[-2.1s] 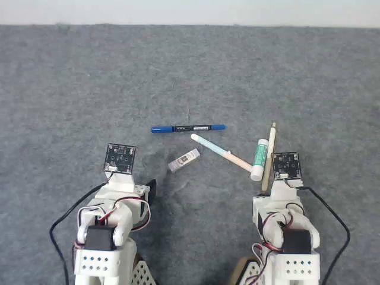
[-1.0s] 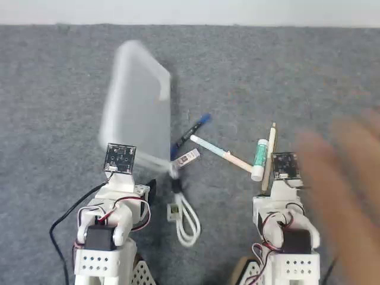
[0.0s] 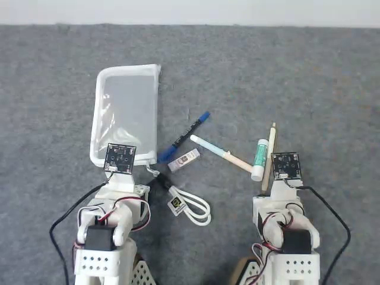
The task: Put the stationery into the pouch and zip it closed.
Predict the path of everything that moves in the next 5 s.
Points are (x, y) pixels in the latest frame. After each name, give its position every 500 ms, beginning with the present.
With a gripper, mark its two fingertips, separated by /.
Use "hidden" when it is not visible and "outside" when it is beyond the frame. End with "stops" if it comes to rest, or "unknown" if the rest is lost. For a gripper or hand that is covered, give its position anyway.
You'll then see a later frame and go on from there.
left gripper: (144, 180)/(154, 179) (144, 180)/(154, 179) (144, 180)/(154, 179) (144, 180)/(154, 179) (125, 178)/(132, 178) (100, 176)/(105, 176) (91, 173)/(97, 173) (95, 169)/(106, 167) stops
right gripper: (260, 195)/(265, 194) (260, 195)/(265, 194) (260, 195)/(265, 194) (260, 195)/(265, 194) (266, 181)/(272, 180) (274, 164)/(280, 163) (252, 158)/(257, 149) (191, 166)/(205, 151) (178, 173)/(194, 158) (166, 181)/(183, 165) (156, 186)/(172, 171)

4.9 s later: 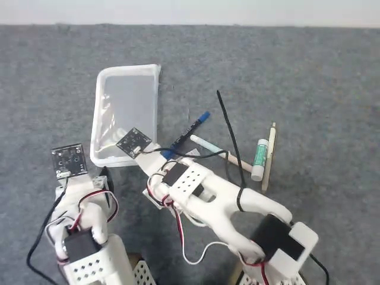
translucent white zipper pouch: (125, 116) (125, 116) (128, 117) (146, 111) (179, 99) (214, 73) (213, 59) (186, 76) (185, 83) (194, 87) (198, 94)
left gripper: (94, 169)/(105, 166) (94, 169)/(105, 166) (94, 169)/(106, 166) (94, 169)/(106, 166) (94, 169)/(106, 166) (94, 169)/(106, 166) (94, 169)/(106, 166) (94, 169)/(106, 166) (94, 169)/(106, 166) (94, 169)/(105, 167) (93, 168)/(115, 164)
right gripper: (156, 186)/(173, 170) (160, 183)/(167, 176) (172, 172)/(178, 166) (190, 126)/(197, 121) (216, 68)/(223, 64) (234, 30)/(241, 26) (223, 36)/(230, 32) (193, 57)/(199, 52) (180, 71)/(187, 66) (174, 93)/(181, 87) (190, 88)/(197, 83)

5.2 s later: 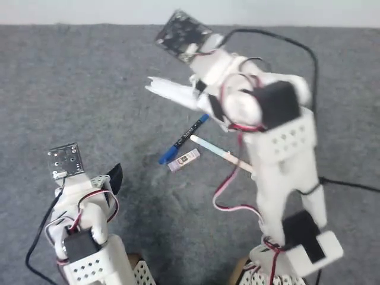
translucent white zipper pouch: (199, 97) (197, 95) (193, 95) (198, 60) (200, 79) (186, 100) (177, 118) (175, 129) (175, 138) (175, 147) (170, 148)
left gripper: (93, 168)/(119, 163) (103, 157)/(139, 156) (111, 148)/(154, 148) (113, 151)/(155, 149) (102, 141)/(144, 134) (130, 131)/(168, 135) (129, 131)/(166, 137) (117, 134)/(156, 140) (104, 137)/(147, 144) (92, 140)/(138, 148) (92, 141)/(126, 146)
right gripper: (198, 84)/(205, 78) (199, 74)/(206, 68) (201, 49)/(208, 44) (209, 10)/(217, 6) (216, 19)/(224, 14) (178, 57)/(186, 52) (157, 102)/(163, 96) (157, 124)/(163, 119) (161, 141)/(166, 135) (165, 159)/(170, 152) (175, 173)/(180, 166)

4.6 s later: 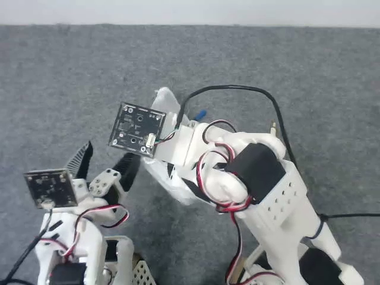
translucent white zipper pouch: (175, 148) (168, 148) (161, 148) (176, 156) (185, 165) (178, 156) (169, 144) (158, 128) (151, 119) (152, 123) (152, 123)
pastel blue and peach pen: hidden hidden (223, 150) (228, 151) (231, 151) (233, 150) stops
left gripper: (90, 141)/(137, 148) (93, 141)/(123, 145) (97, 142)/(110, 142) (97, 147)/(133, 156) (113, 152)/(147, 178) (116, 142)/(138, 162) (114, 130)/(125, 136) (112, 119)/(117, 118) (113, 112)/(118, 114) stops
right gripper: (166, 162)/(170, 156) (178, 175)/(182, 169) (190, 189)/(194, 182) (210, 202)/(214, 193) (218, 214)/(224, 202) (232, 197)/(244, 184) (246, 172)/(267, 160) (259, 150)/(284, 140) (265, 135)/(287, 130) (265, 131)/(284, 129) (264, 133)/(281, 132)

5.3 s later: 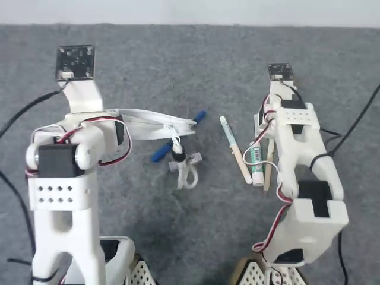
green and white glue stick: (257, 163) (257, 163) (256, 167) (255, 171) (255, 172) (255, 172) hidden hidden hidden hidden (255, 172)
beige and white pen: (270, 157) (270, 157) (266, 162) (263, 167) (263, 173) (260, 181) (234, 172) (201, 144) (182, 101) (160, 76) (151, 81)
right gripper: (264, 135)/(280, 134) (264, 141)/(278, 141) (261, 144)/(272, 144) (258, 146)/(266, 146) (257, 149)/(265, 149) (253, 152)/(262, 151) (229, 148)/(241, 145) (201, 119)/(215, 115) (181, 80)/(197, 75) (156, 53)/(171, 48) (146, 60)/(159, 55)

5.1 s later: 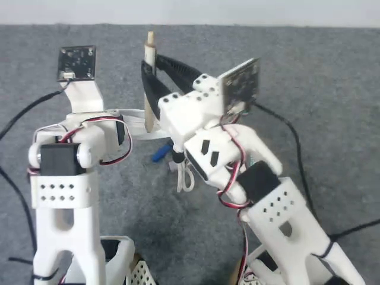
green and white glue stick: (255, 172) (255, 172) (255, 172) (255, 172) (255, 172) (255, 172) (255, 172) (255, 172) (255, 172) (253, 170) (249, 167)
beige and white pen: (150, 82) (150, 107) (152, 126) (154, 131) (153, 130) (152, 128) stops
right gripper: (144, 61)/(157, 56) (143, 94)/(156, 86) (147, 121)/(159, 112) (153, 130)/(163, 121) (181, 128)/(197, 118) (209, 125)/(231, 115) (229, 129)/(255, 119) (237, 143)/(263, 134) (242, 155)/(265, 148) (242, 156)/(262, 152) (242, 154)/(257, 152)

